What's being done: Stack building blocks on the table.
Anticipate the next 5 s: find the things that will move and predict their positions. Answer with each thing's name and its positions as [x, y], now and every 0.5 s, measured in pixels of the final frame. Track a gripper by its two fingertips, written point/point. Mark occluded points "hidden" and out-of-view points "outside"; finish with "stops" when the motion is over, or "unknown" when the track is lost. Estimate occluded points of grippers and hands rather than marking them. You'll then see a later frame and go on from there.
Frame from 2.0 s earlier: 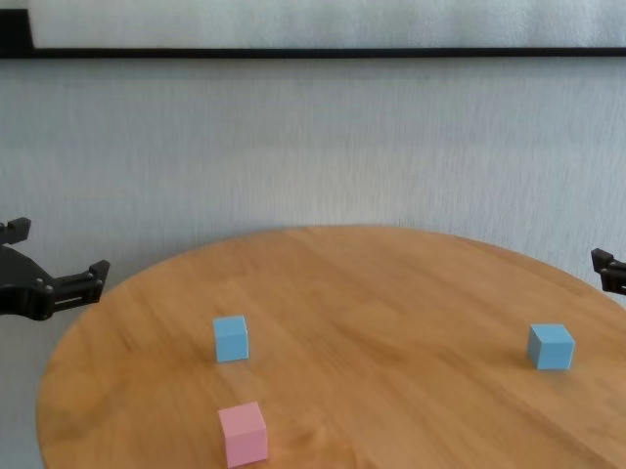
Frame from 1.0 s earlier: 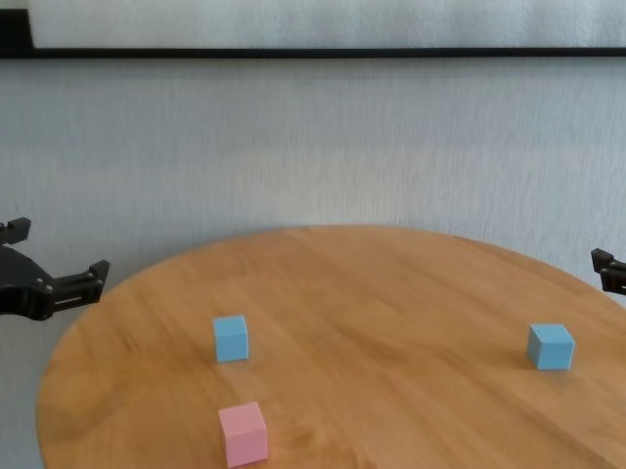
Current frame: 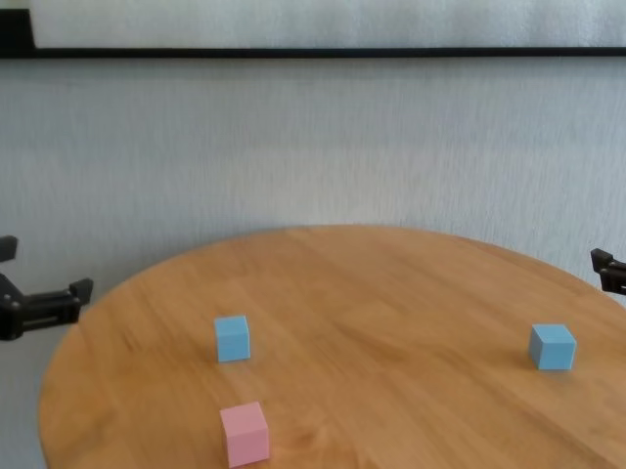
robot's left gripper: [27, 249]/[93, 289] [94, 298]/[136, 349] [162, 344]/[190, 403] [201, 362]/[229, 420] [218, 371]/[248, 430] [224, 372]/[255, 428] [231, 377]/[263, 433] [235, 390]/[268, 447] [237, 394]/[269, 451] [241, 397]/[268, 444] [244, 404]/[261, 434]

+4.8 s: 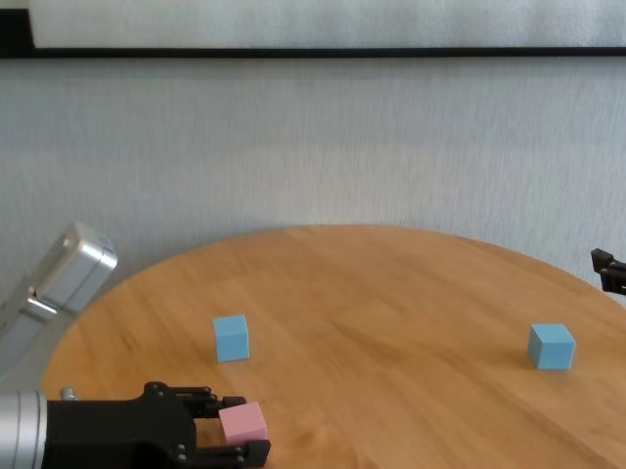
pink cube: [244, 434] [242, 431] [229, 370] [309, 388] [339, 391] [347, 393] [339, 378] [352, 380] [362, 383] [355, 394] [353, 397]
robot's left gripper: [243, 401]/[264, 437] [241, 398]/[254, 422] [258, 364]/[268, 389] [316, 362]/[324, 387] [346, 367]/[355, 391] [350, 369]/[361, 391] [340, 359]/[355, 378] [348, 360]/[365, 377] [357, 364]/[374, 383] [352, 361]/[378, 388] [343, 347]/[382, 386]

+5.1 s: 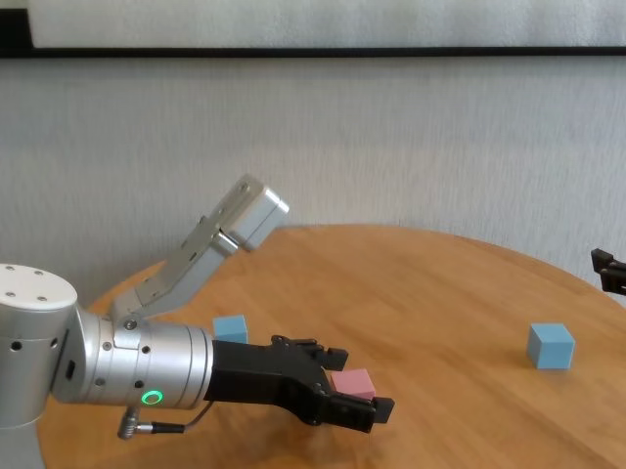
robot's left gripper: [340, 338]/[382, 378] [291, 276]/[343, 312] [186, 237]/[246, 270] [133, 220]/[200, 252] stops
robot's right gripper: [592, 257]/outside [592, 257]/outside [592, 257]/outside [592, 257]/outside [602, 264]/outside [594, 291]/outside [550, 314]/outside [523, 321]/[600, 311] [517, 334]/[593, 324] [514, 341]/[589, 332] [507, 338]/[582, 330]

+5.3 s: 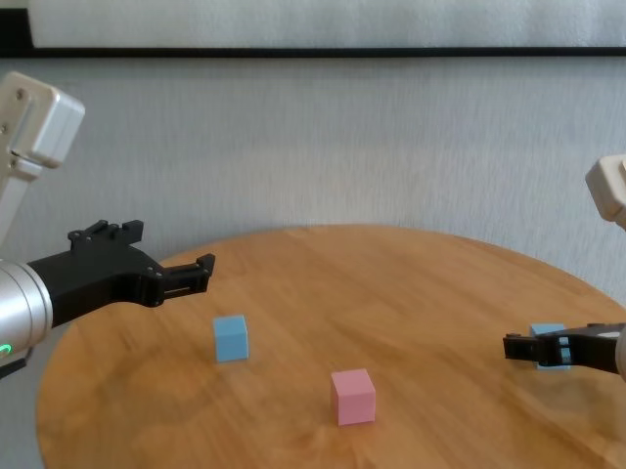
light blue cube: [551, 347] [551, 347] [551, 347] [552, 346] [540, 344] [480, 334] [428, 330] [389, 337] [357, 343] [357, 349] [361, 353]
robot's right gripper: [504, 338]/[578, 330] [504, 339]/[575, 331] [513, 337]/[566, 331] [524, 336]/[556, 332] [505, 327]/[531, 323] [446, 315]/[468, 307] [392, 324]/[410, 311] [352, 336]/[368, 320] [336, 347]/[351, 329] [338, 353]/[353, 335] [337, 356]/[352, 339]

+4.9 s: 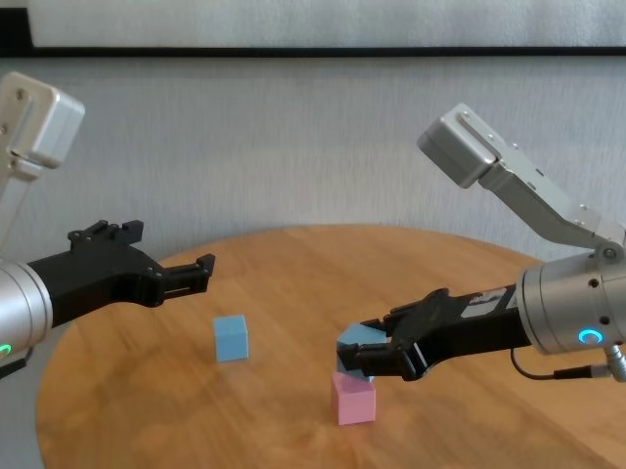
light blue cube: [362, 352] [358, 357] [355, 362] stops
robot's right gripper: [337, 356]/[353, 339] [335, 360]/[351, 343] [334, 363]/[350, 347] [331, 366]/[347, 350] [330, 368]/[346, 351] [332, 369]/[349, 351] [326, 376]/[352, 348] [318, 365]/[360, 325] [338, 278]/[393, 247] [395, 191]/[459, 169] [430, 171]/[501, 151]

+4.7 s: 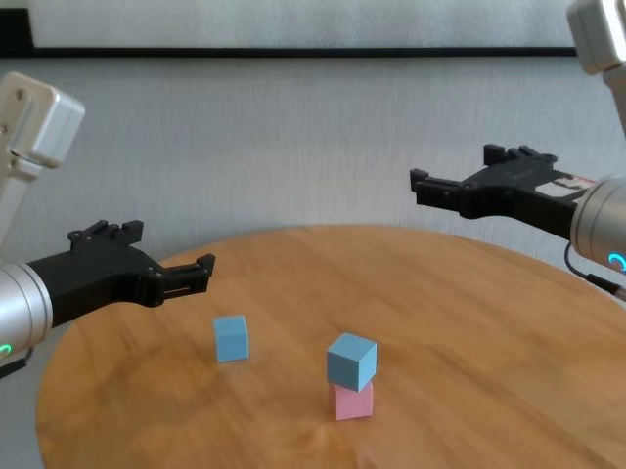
robot's left gripper: [135, 221]/[201, 252] [135, 221]/[201, 252] [135, 221]/[201, 252] [136, 222]/[202, 253] [148, 246]/[214, 274] [159, 277]/[230, 297] [165, 286]/[237, 299] [174, 296]/[245, 307] [175, 308]/[245, 321] [175, 311]/[244, 324] [183, 312]/[251, 326]
robot's right gripper: [414, 176]/[482, 155] [435, 172]/[507, 153] [431, 169]/[503, 153] stops

